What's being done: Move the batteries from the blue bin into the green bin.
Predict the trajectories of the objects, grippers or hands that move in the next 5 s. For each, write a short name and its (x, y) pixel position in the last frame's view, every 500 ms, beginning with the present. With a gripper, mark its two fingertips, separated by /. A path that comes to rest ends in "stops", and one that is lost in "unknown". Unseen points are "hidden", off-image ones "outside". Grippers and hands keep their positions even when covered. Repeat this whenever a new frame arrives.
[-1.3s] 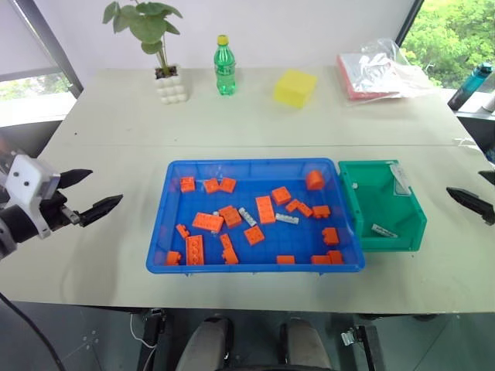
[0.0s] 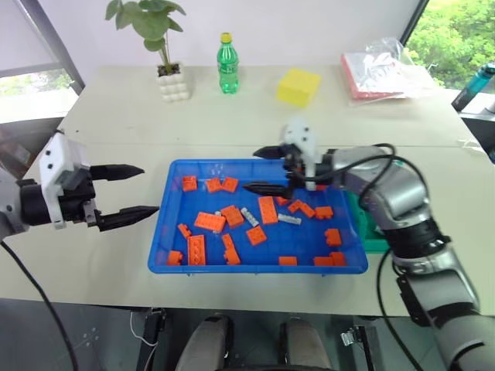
large orange toy brick: (210, 221) (201, 223) (196, 220) (203, 197) (216, 190) hidden hidden hidden (229, 194) stops
gray AA battery: (217, 222) (208, 223) (205, 223) (201, 222) (199, 221) (197, 221) (195, 222) (268, 192) (354, 180) (374, 204) hidden
gray AA battery: (289, 219) hidden hidden (278, 218) (278, 218) hidden hidden hidden (286, 218) stops
left gripper: (145, 171)/(160, 208) (148, 184)/(160, 225) (149, 185)/(160, 226) (152, 182)/(163, 222) (159, 183)/(168, 224) (161, 183)/(169, 224) (161, 181)/(169, 222) (171, 183)/(182, 224) (185, 182)/(197, 222) (192, 178)/(203, 218) (192, 180)/(204, 221)
right gripper: (242, 186)/(253, 154) (207, 221)/(218, 191) (201, 229)/(209, 210) (209, 206)/(219, 189) (205, 202)/(216, 180) (197, 213)/(205, 194) (195, 222)/(199, 213) (267, 196)/(272, 189) (351, 177)/(364, 169) (326, 192)/(343, 177) (253, 204)/(262, 182)

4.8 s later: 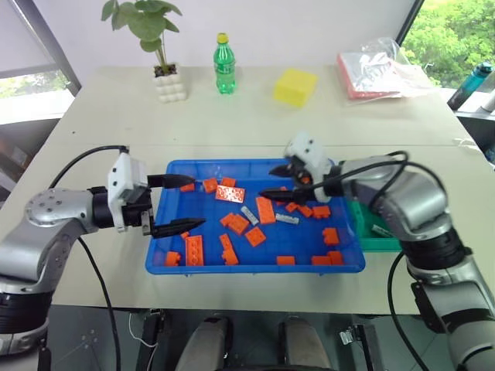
gray AA battery: (249, 216) (247, 216) (247, 212) (287, 210) (338, 209) (370, 210) hidden hidden hidden hidden hidden
gray AA battery: (287, 219) hidden hidden hidden hidden (289, 217) (289, 217) (291, 218) (291, 219) (290, 219) (302, 210)
left gripper: (196, 180)/(207, 220) (187, 180)/(200, 221) (186, 173)/(198, 215) (191, 171)/(203, 211) (198, 169)/(208, 209) (202, 169)/(212, 208) (197, 170)/(208, 210) (194, 166)/(205, 206) (191, 162)/(204, 202) (194, 162)/(206, 201) (195, 164)/(207, 204)
right gripper: (258, 193)/(268, 172) (246, 220)/(253, 197) (247, 216)/(251, 203) (287, 207)/(296, 196) (338, 197)/(356, 185) (349, 185)/(370, 168) (286, 214)/(298, 192) (286, 220)/(296, 201) (286, 224)/(295, 209) (290, 225)/(298, 209) (297, 218)/(305, 204)

